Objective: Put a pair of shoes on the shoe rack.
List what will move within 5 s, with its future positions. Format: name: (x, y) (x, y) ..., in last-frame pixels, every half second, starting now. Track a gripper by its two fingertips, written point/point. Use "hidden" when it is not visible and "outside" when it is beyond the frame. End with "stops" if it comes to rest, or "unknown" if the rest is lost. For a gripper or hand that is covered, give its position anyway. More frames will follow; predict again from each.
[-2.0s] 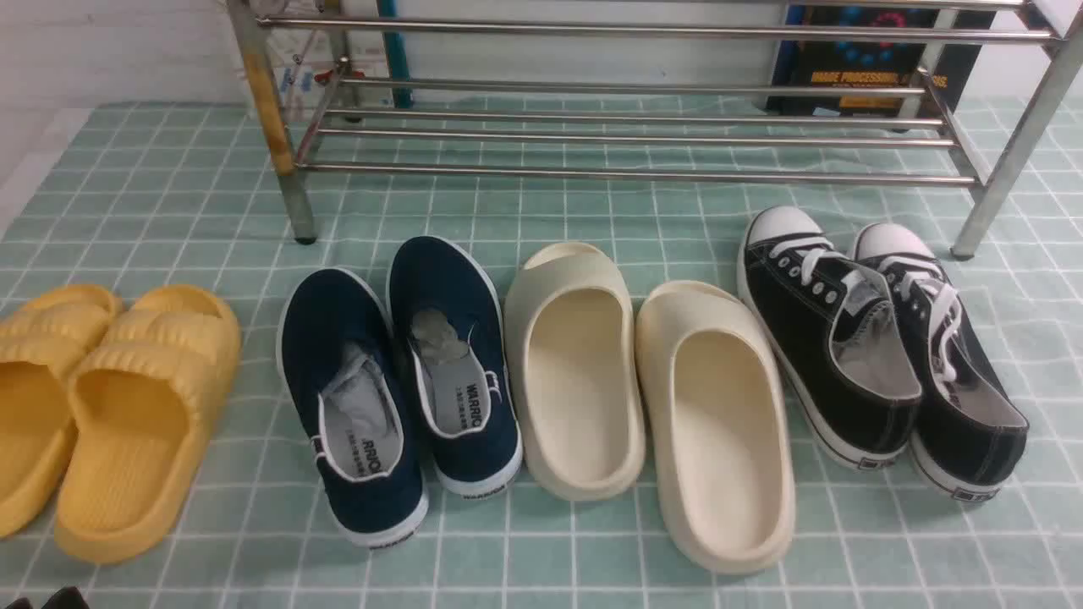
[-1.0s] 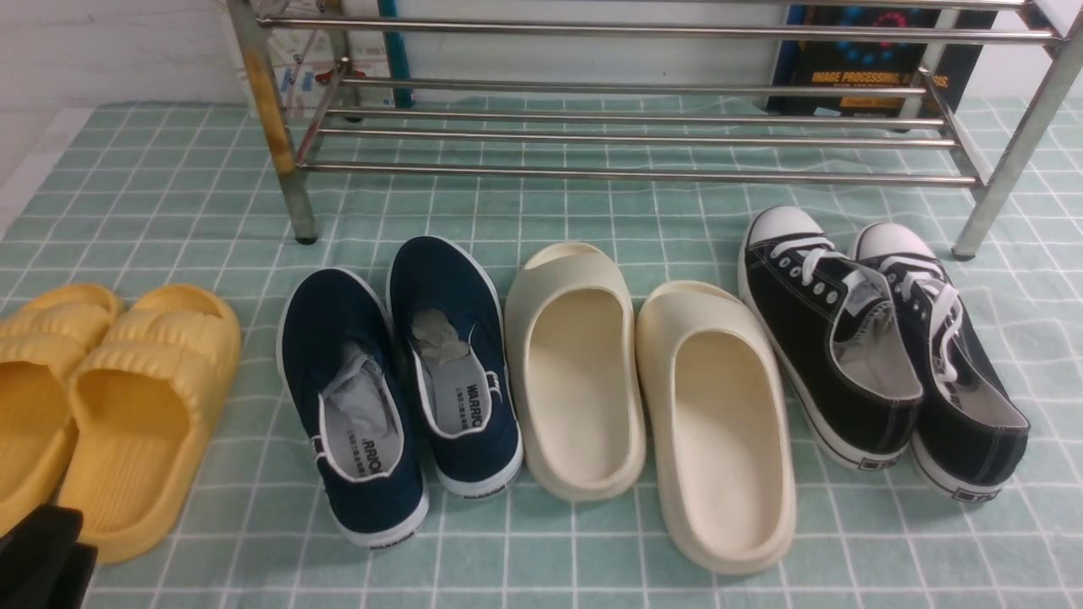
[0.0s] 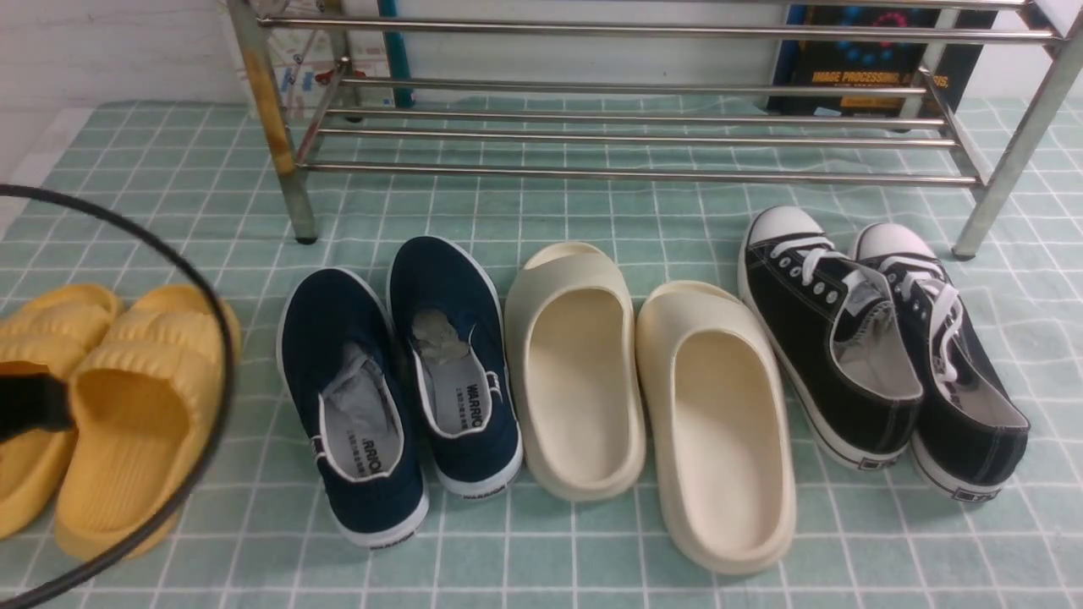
navy canvas shoe: (350, 406) (350, 406) (359, 408) (333, 310) (352, 201) (383, 140) (395, 110) (393, 110) (386, 121) (382, 118) (379, 111)
robot's left gripper: outside (273, 429)/(342, 429) (337, 465)/(376, 461) (307, 324)/(313, 323) (325, 209)/(331, 208) (366, 164)/(371, 163) (380, 128)/(384, 127) (373, 126)/(389, 123) (326, 60)/(362, 52) (468, 209)/(468, 209) (384, 182)/(384, 182)

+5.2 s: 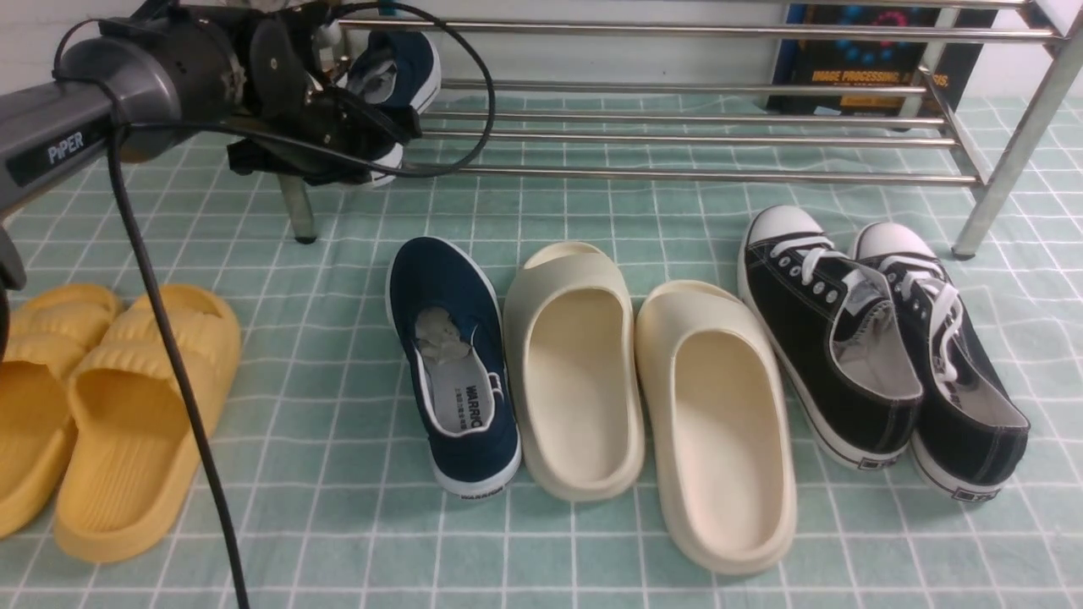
navy canvas shoe: (454, 365) (454, 365) (454, 365) (459, 364) (462, 365) (459, 366) (461, 255) (472, 154) (482, 120) (478, 127) (479, 134)
cream slipper: (575, 370) (575, 370) (575, 370) (577, 366) (579, 365) (580, 366) (566, 353) (557, 343) stops
robot's left gripper: (384, 167)/(384, 167) (334, 149)/(384, 139) (359, 242)/(421, 242) (414, 447)/(455, 440) (435, 399)/(472, 389) (449, 443)/(479, 437) (433, 301)/(435, 301) (457, 207)/(459, 207) (458, 170)/(460, 170) (446, 140)/(474, 136) (392, 72)/(405, 70)

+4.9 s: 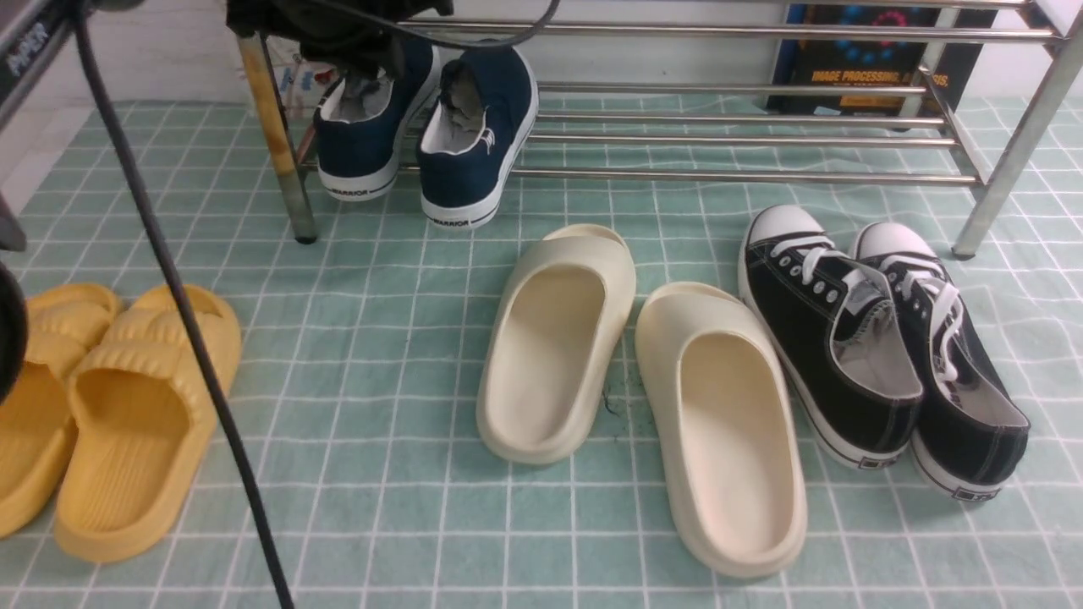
navy canvas shoe: (479, 134) (477, 133) (474, 132) (471, 132) (476, 132) (472, 122) (464, 112) stops
robot's left gripper: (403, 65)/(426, 62) (489, 231)/(489, 231) (493, 154)/(493, 154) (449, 127)/(449, 127) (444, 218)/(444, 218) (490, 178)/(490, 178) (448, 157)/(448, 157) outside (34, 224)/(34, 224) outside outside

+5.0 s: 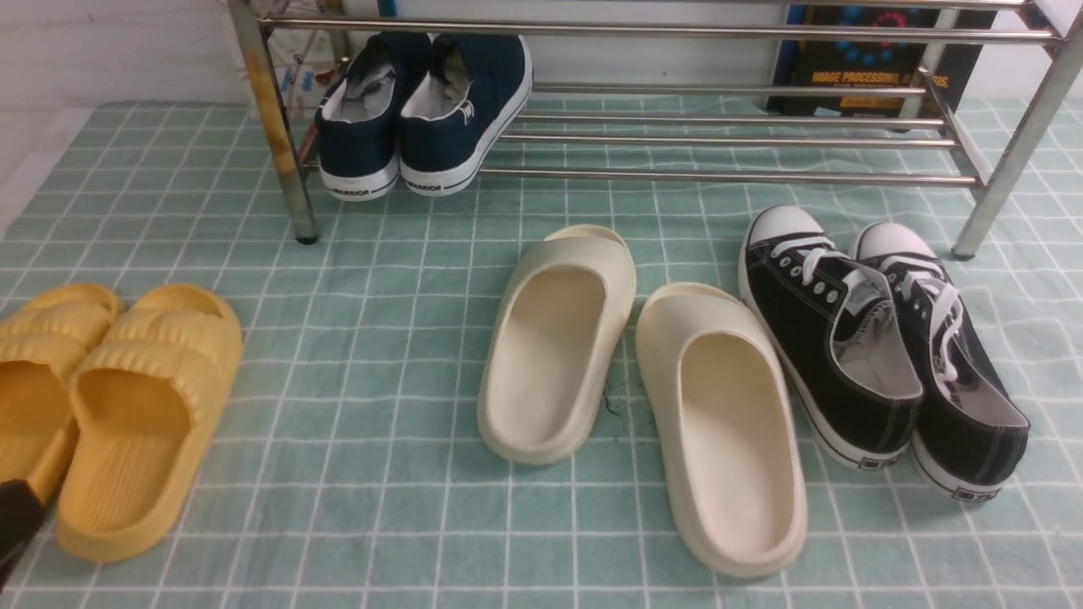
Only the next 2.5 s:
robot's left gripper: outside (6, 530)/(6, 530) outside stops

